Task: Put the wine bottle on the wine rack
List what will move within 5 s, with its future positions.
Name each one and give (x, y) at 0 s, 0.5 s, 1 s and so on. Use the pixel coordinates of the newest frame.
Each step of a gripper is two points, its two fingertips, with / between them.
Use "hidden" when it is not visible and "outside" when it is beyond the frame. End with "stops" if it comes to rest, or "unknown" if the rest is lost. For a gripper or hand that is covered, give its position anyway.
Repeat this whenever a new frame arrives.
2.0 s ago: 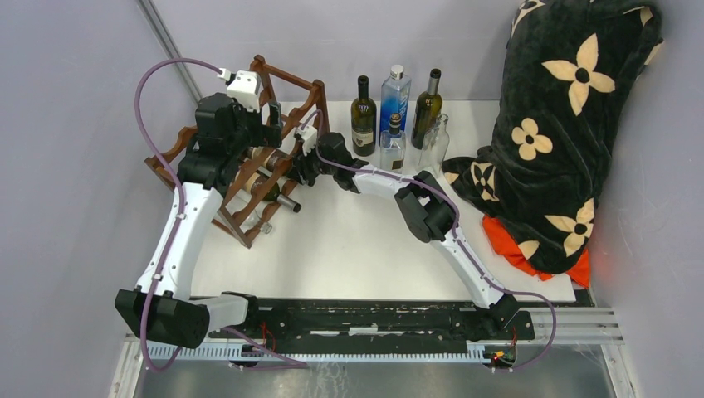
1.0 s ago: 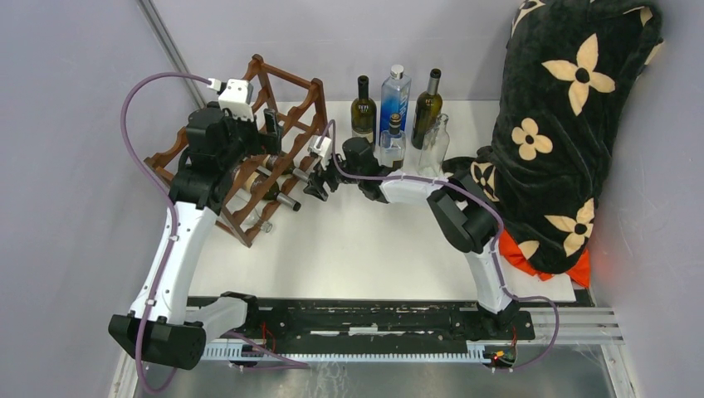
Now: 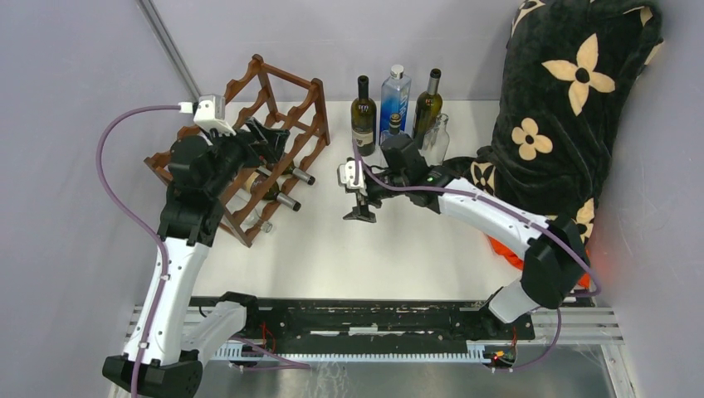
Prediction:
square clear bottle with label: (392, 154) (392, 154) (392, 154) (392, 154) (392, 154) (391, 156) (385, 180) (393, 205) (392, 207) (390, 211) (370, 226)
robot's left gripper: (257, 132)/(287, 130) (256, 141)/(283, 137) (278, 148)/(299, 144) (304, 152)/(322, 151) (309, 148)/(328, 147) (316, 149)/(336, 153) (345, 171)/(361, 192) (376, 190)/(386, 213) (386, 199)/(395, 223) (394, 204)/(399, 223) (366, 223)/(369, 243)
robot's right gripper: (344, 217)/(341, 185) (369, 203)/(368, 165) (408, 155)/(425, 120) (390, 142)/(408, 116) (385, 131)/(402, 113) (386, 129)/(393, 123) (399, 142)/(405, 138) (415, 168)/(419, 165) (417, 170)/(421, 168) (417, 177)/(422, 173) (419, 198)/(426, 170)

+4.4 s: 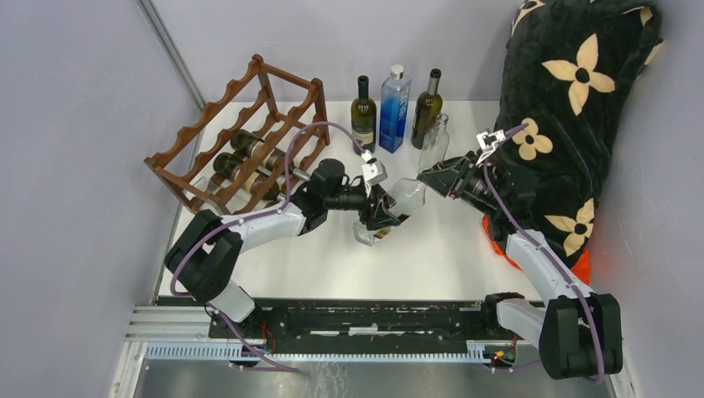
square clear bottle with label: (393, 209) (373, 224) (368, 229) (368, 230) (368, 231) (367, 231) (367, 234) (370, 242) (373, 228) (376, 213) (373, 197)
robot's left gripper: (395, 203)/(400, 222) (367, 223)/(370, 244) (368, 219)/(368, 242) (369, 222)/(369, 245) (369, 223)/(369, 246) (369, 223)/(368, 245) (367, 223)/(367, 246) (368, 216)/(370, 248) (372, 156)/(390, 187) (315, 125)/(343, 146) (284, 104)/(308, 116)
robot's right gripper: (418, 175)/(422, 172) (418, 194)/(428, 167) (410, 235)/(407, 206) (404, 235)/(402, 212) (403, 240)/(402, 219) (404, 239)/(403, 227) (403, 239)/(403, 230) (401, 245)/(402, 236) (408, 249)/(409, 239) (404, 226)/(408, 218) (400, 210)/(405, 203)

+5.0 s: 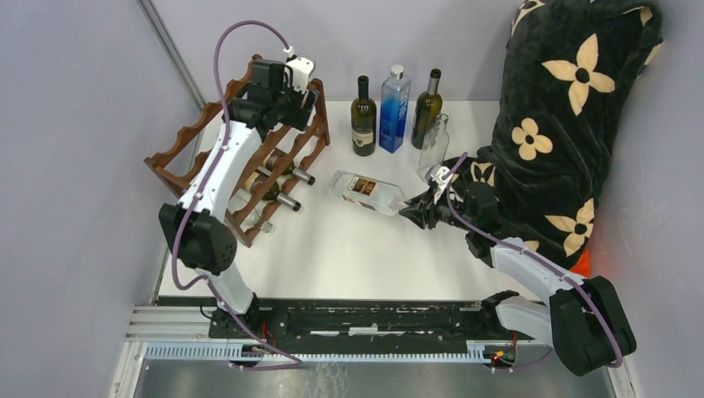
wooden wine rack: (242, 152) (242, 152) (245, 156) (248, 161) (250, 164) (250, 164) (252, 165) stops
square clear bottle with label: (373, 196) (372, 192) (370, 190) (363, 190) (360, 192) (350, 183) (340, 175) (324, 162) (315, 157) (310, 154) (309, 153)
green wine bottle with brown label: (269, 157) (269, 157) (275, 163) (279, 170) (280, 174) (280, 174) (283, 174) stops
green wine bottle with cream label: (253, 181) (253, 181) (256, 187) (257, 192) (257, 196) (257, 196) (260, 197) stops
robot's left gripper: (284, 106)/(308, 118) (293, 117)/(299, 120) (299, 123)/(304, 126) (305, 136)/(309, 139) (307, 142)/(310, 144) (307, 142)/(311, 145) (310, 143)/(313, 146) stops
robot's right gripper: (400, 209)/(405, 202) (398, 206)/(403, 199) (396, 203)/(401, 197) (388, 204)/(393, 198) (381, 207)/(387, 201) (371, 196)/(377, 190) (361, 191)/(368, 186) (345, 177)/(351, 172) (333, 171)/(340, 167) (329, 165)/(335, 160) (326, 167)/(332, 163)

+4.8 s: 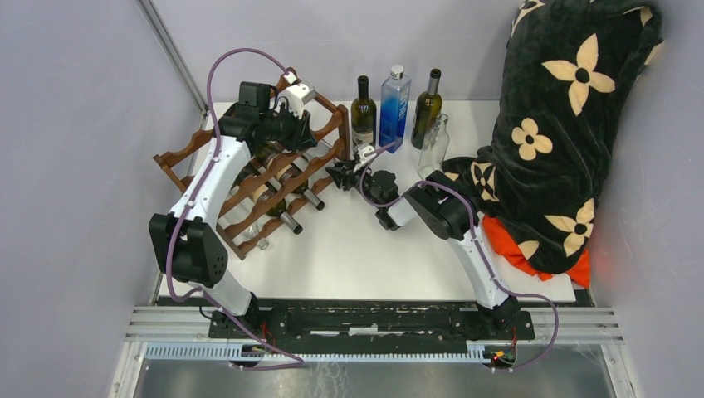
robot's left gripper: (315, 141)/(318, 144) (315, 141)/(318, 144) (315, 140)/(319, 143) (298, 129)/(321, 138) (286, 109)/(314, 111) (282, 114)/(306, 108) (267, 42)/(279, 14) (274, 18)/outside (294, 54)/(316, 46) (288, 86)/(312, 85) (306, 94)/(328, 98)
robot's right gripper: (327, 166)/(333, 162) (319, 164)/(329, 156) (320, 172)/(331, 159) (331, 188)/(340, 169) (361, 194)/(366, 165) (410, 163)/(426, 131) (434, 144)/(458, 117) (436, 129)/(461, 105) (439, 97)/(465, 72) (433, 123)/(449, 109) (434, 125)/(441, 119)

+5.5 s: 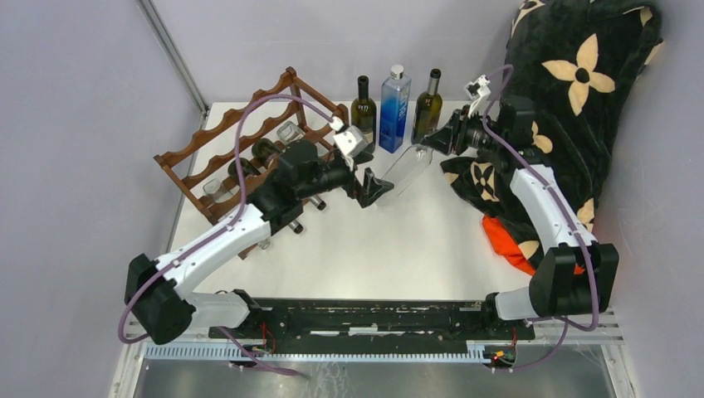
plain clear glass bottle: (404, 171) (398, 191) (393, 206) (390, 209) (384, 220) (378, 228) stops
robot's left gripper: (374, 157)/(392, 183) (388, 174)/(401, 201) (396, 189)/(408, 216) (395, 201)/(403, 218) (383, 218)/(388, 236) (376, 225)/(380, 244) stops
robot's right gripper: (423, 140)/(428, 137) (418, 169)/(422, 167) (417, 169)/(420, 167) (419, 172)/(422, 169) (421, 188)/(429, 169) (427, 214)/(427, 181) (428, 228)/(420, 194) (423, 234)/(411, 202) (413, 230)/(404, 205) (414, 226)/(409, 214) (412, 226)/(408, 215)

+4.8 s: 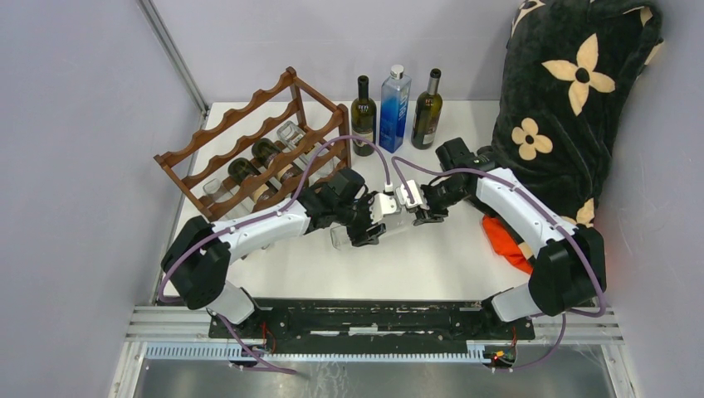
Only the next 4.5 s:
plain clear glass bottle: (376, 229) (377, 233) (379, 233) (381, 224) (374, 200) (368, 178) (357, 164) (341, 153) (319, 141) (304, 133)
robot's left gripper: (375, 223)/(378, 243) (375, 222)/(379, 246) (377, 211)/(383, 241) (376, 173)/(389, 205) (328, 110)/(359, 129) (312, 114)/(345, 130) (310, 114)/(343, 130) (307, 113)/(340, 128) (303, 112)/(336, 126) (294, 110)/(328, 122)
robot's right gripper: (413, 224)/(409, 213) (410, 231)/(408, 221) (413, 233)/(412, 224) (414, 232)/(415, 223) (408, 202)/(411, 194) (395, 194)/(399, 188) (385, 184)/(390, 179) (364, 175)/(369, 170) (341, 157)/(347, 153) (324, 148)/(330, 145)

